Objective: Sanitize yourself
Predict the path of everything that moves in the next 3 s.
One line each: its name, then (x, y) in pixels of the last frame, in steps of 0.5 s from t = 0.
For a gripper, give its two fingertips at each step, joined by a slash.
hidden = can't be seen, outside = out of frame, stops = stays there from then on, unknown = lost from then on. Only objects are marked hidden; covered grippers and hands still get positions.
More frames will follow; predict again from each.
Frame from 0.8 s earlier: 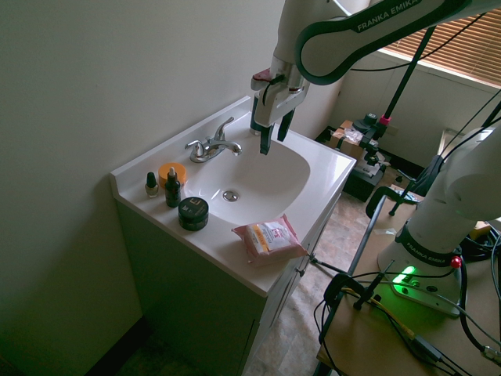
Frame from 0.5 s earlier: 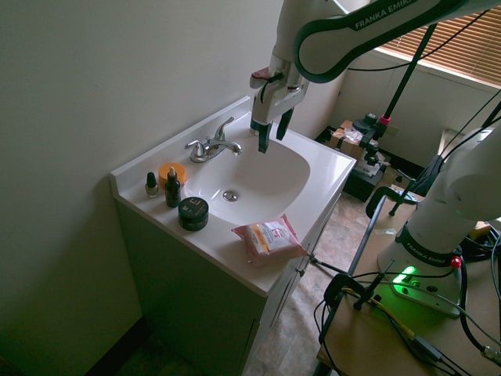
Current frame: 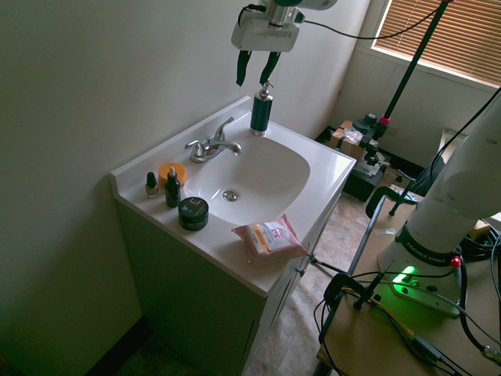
robot gripper: (240, 85)/(261, 84) (248, 71)/(267, 73) (260, 72)/(270, 73) (266, 73)/(268, 74) (267, 79)/(268, 79) (267, 81)/(268, 81) (268, 77)/(270, 77)

